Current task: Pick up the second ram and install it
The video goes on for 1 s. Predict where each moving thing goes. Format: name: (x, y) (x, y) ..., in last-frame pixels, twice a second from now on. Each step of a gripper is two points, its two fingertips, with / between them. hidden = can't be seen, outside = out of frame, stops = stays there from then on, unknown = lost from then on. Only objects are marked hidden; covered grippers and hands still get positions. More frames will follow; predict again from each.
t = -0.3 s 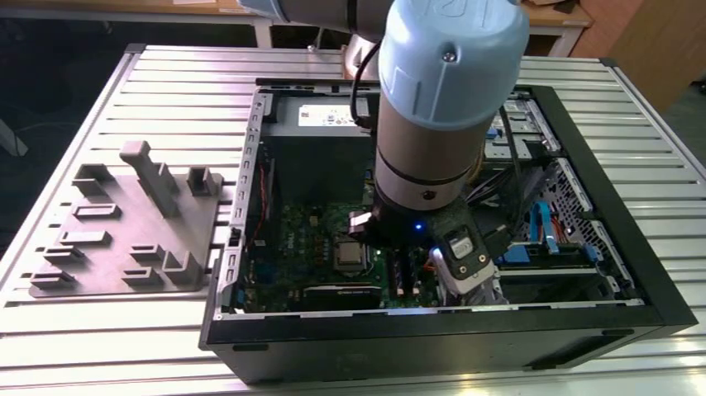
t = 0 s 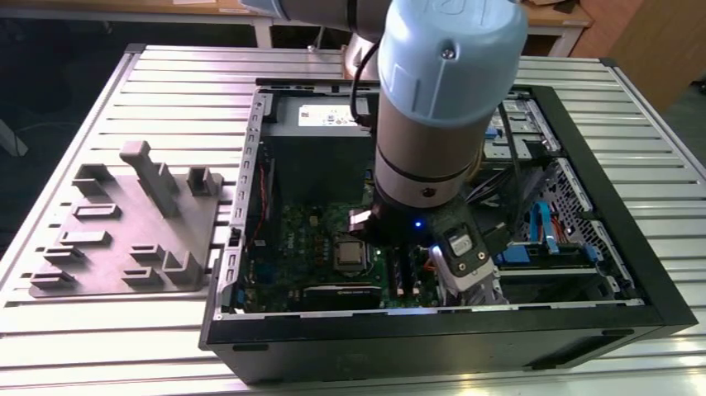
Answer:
gripper: (408, 261)/(408, 261) (406, 252)/(406, 252) (404, 245)/(404, 245)

